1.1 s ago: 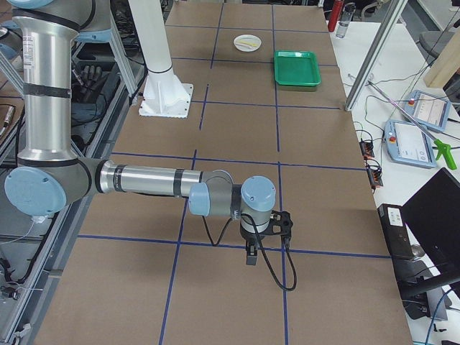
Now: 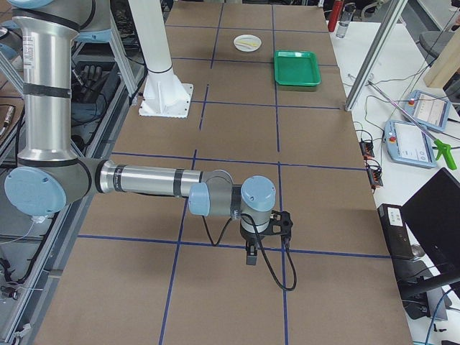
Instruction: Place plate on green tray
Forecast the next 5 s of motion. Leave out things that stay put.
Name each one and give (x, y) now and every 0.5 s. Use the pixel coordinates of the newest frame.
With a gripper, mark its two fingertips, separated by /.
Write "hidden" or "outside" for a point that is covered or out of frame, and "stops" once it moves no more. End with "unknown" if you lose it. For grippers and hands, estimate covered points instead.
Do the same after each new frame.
white plate with yellow utensil: (247, 43) (247, 43) (247, 43) (247, 43) (247, 43) (247, 43) (247, 43) (248, 43) (250, 44) (264, 49) (283, 56)
right gripper: outside outside outside (249, 26)/(249, 24) (249, 31)/(249, 29) (248, 35)/(248, 33) (248, 37)/(248, 35) (249, 37)/(249, 36) (250, 36)/(250, 35) (262, 41)/(262, 39) (278, 47)/(278, 46)

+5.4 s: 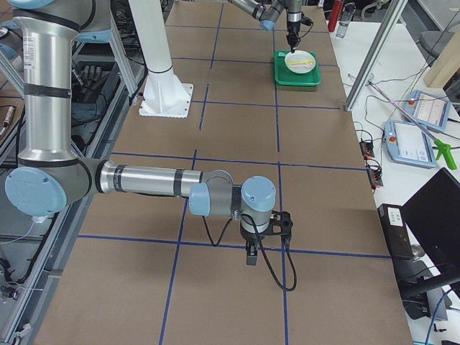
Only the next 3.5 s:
right gripper: (293, 52)/(293, 51) (291, 59)/(289, 56) (289, 46)/(287, 44) (288, 33)/(286, 30) outside outside outside outside

